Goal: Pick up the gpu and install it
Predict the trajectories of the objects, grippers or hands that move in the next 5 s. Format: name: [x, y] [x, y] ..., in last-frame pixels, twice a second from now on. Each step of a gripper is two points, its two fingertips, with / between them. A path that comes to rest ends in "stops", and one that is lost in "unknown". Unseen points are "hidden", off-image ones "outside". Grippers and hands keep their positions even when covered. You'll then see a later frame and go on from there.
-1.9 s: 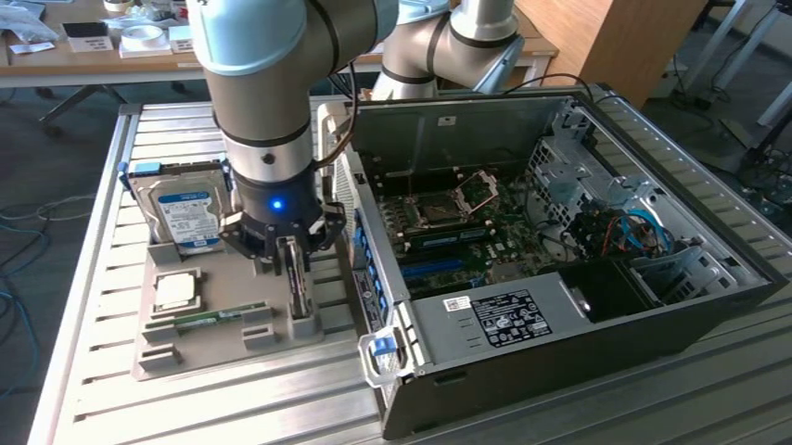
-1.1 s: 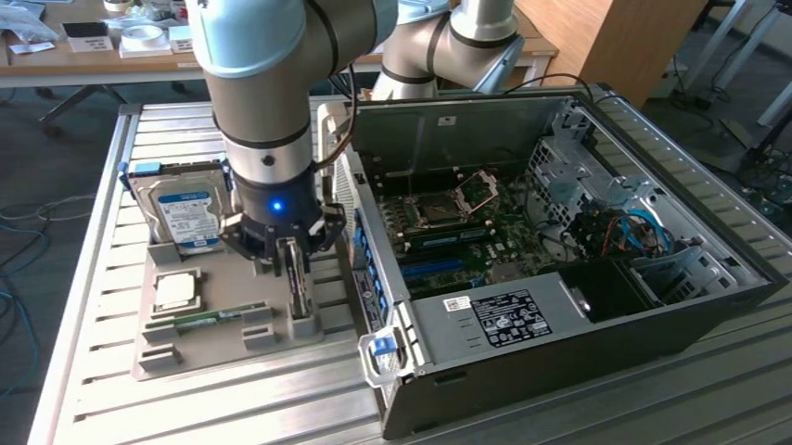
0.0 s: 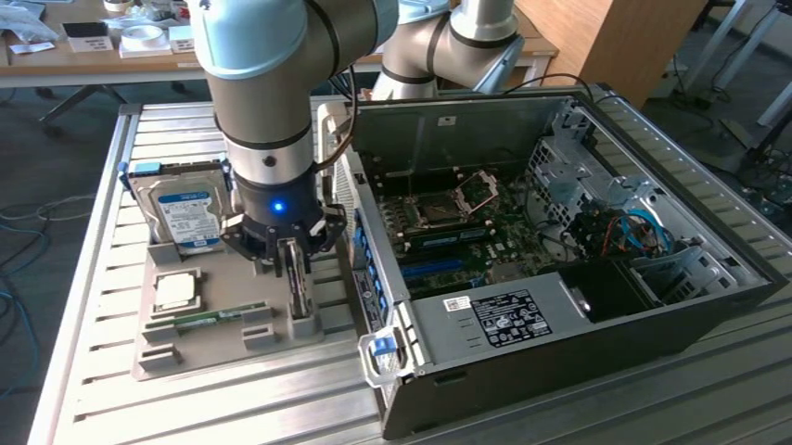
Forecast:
graphics card: [293, 267] [293, 267] [293, 267] [293, 267] [293, 267] [293, 267] [293, 263] [293, 260] [292, 256] [292, 252] [291, 245]
gripper: [307, 269]/[282, 273] [307, 269]/[282, 273] [306, 270]/[283, 273] [302, 271]/[288, 272] [302, 271]/[288, 272] [302, 271]/[288, 272] [302, 270]/[288, 272] [302, 269]/[288, 271] [301, 260]/[286, 262] [300, 251]/[285, 253] [299, 244]/[284, 246]

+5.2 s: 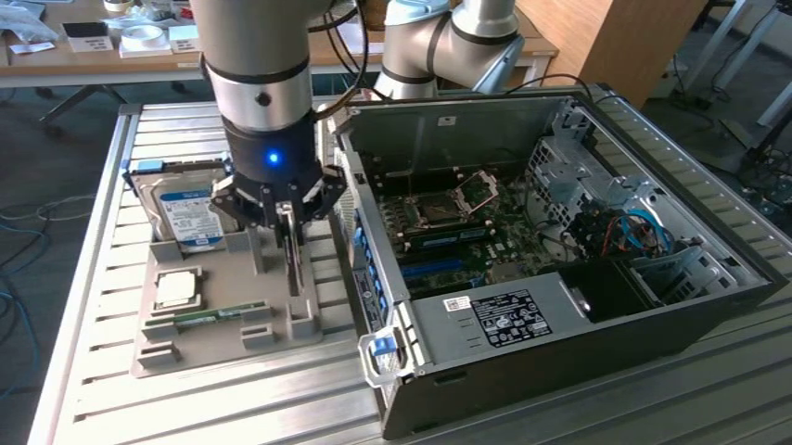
graphics card: [291, 242] [290, 233] [289, 225] [287, 216] [287, 209] [286, 203] [285, 200] stops
gripper: [299, 242]/[283, 244] [298, 233]/[282, 235] [297, 224]/[281, 226] [296, 217]/[280, 219] [295, 210]/[279, 212] [295, 204]/[278, 206] [294, 201]/[277, 203] stops

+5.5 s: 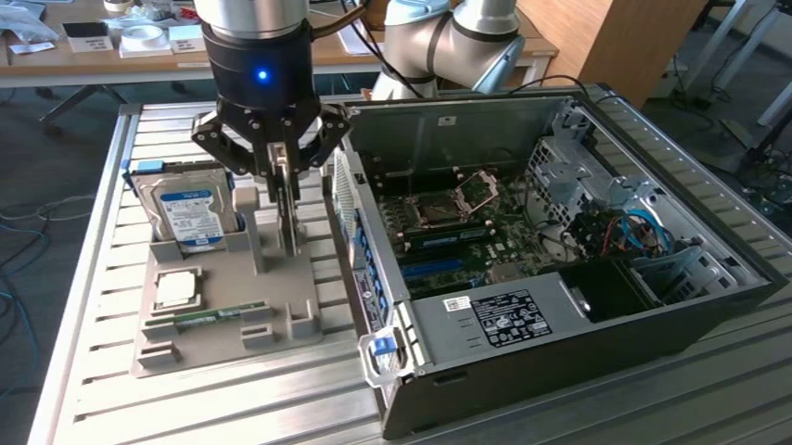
graphics card: [285, 194] [284, 189] [283, 183] [282, 176] [282, 169] [281, 162] [280, 155] [280, 153] [280, 152] [280, 151] [279, 146]
gripper: [294, 196]/[277, 198] [293, 193]/[276, 195] [293, 185]/[275, 187] [292, 176]/[274, 178] [290, 165]/[272, 167] [290, 158]/[271, 159] [289, 152]/[270, 154] [289, 151]/[270, 152] stops

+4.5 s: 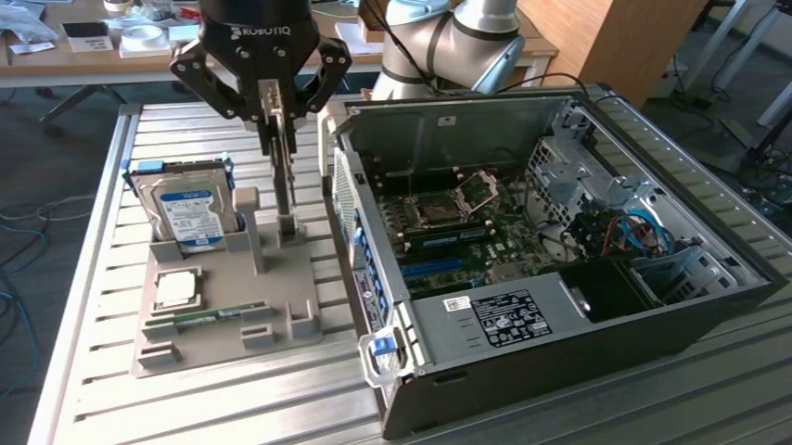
graphics card: [280, 151] [279, 146] [278, 142] [277, 138] [281, 138] [285, 138] [297, 138] [311, 138] [325, 137] [337, 136] [347, 136]
gripper: [289, 150]/[270, 151] [288, 145]/[269, 147] [288, 140]/[268, 141] [288, 138]/[268, 140] [288, 138]/[268, 139] [293, 137]/[273, 139] [304, 136]/[284, 138] [317, 135]/[298, 137] [330, 134]/[311, 135] [342, 133]/[324, 134] [351, 132]/[333, 134]

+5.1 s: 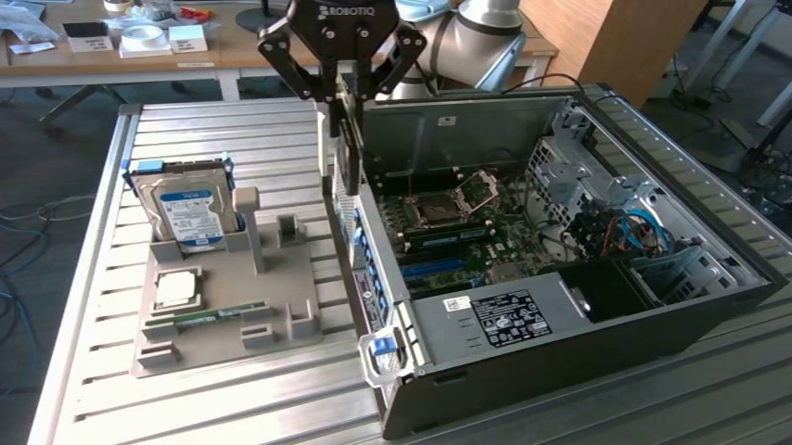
graphics card: [349, 136] [361, 135] [373, 135] [383, 135] [391, 134] [397, 133] [404, 133] [412, 133] [420, 132] [429, 131] [439, 130]
gripper: [353, 132]/[335, 133] [365, 131]/[347, 132] [376, 130]/[358, 131] [385, 129]/[368, 130] [393, 128]/[376, 130] [400, 128]/[383, 129] [407, 127]/[390, 128] [415, 126]/[398, 128] [422, 126]/[406, 127] [431, 125]/[415, 126] [442, 124]/[426, 125]

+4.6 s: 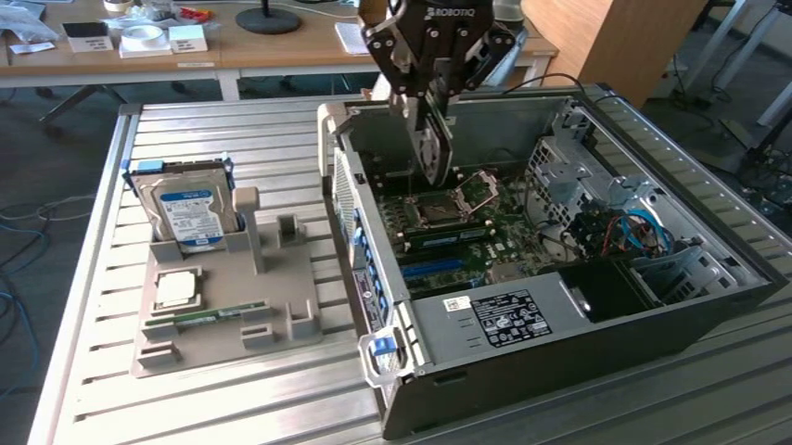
graphics card: [431, 131] [441, 130] [451, 130] [458, 130] [465, 129] [472, 129] [480, 128] [488, 128] [495, 127] [501, 126] [507, 126]
gripper: [433, 125]/[417, 126] [445, 124]/[428, 125] [454, 123]/[438, 124] [460, 122]/[445, 124] [469, 122]/[453, 123] [476, 121]/[461, 122] [483, 120]/[468, 122] [491, 120]/[476, 121] [500, 119]/[485, 120] [508, 118]/[493, 119] [515, 118]/[500, 119]

